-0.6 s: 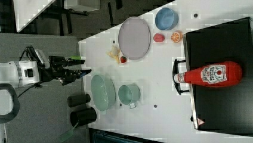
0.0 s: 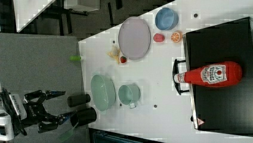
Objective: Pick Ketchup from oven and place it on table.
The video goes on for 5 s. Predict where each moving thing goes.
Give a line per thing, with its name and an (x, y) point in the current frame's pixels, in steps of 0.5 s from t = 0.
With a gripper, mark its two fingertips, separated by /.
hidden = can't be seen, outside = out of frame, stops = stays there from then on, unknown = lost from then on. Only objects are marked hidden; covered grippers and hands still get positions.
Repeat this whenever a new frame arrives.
red ketchup bottle: (211, 75) (211, 75) (211, 75) (211, 75) (210, 76) (210, 76) (211, 73) (178, 69) (134, 65) (97, 65) (99, 77)
black two-finger gripper: (65, 93)/(77, 112) (115, 81)/(125, 105) (161, 72)/(168, 100) (192, 67)/(196, 96) (205, 65)/(208, 92) (214, 63)/(216, 89) (215, 61)/(216, 85) (180, 57)/(184, 81) (134, 54)/(141, 76) (96, 55)/(106, 73) (98, 69)/(107, 80)

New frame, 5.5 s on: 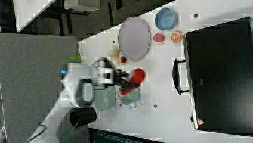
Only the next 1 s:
red ketchup bottle: (133, 82) (143, 84) (154, 86)

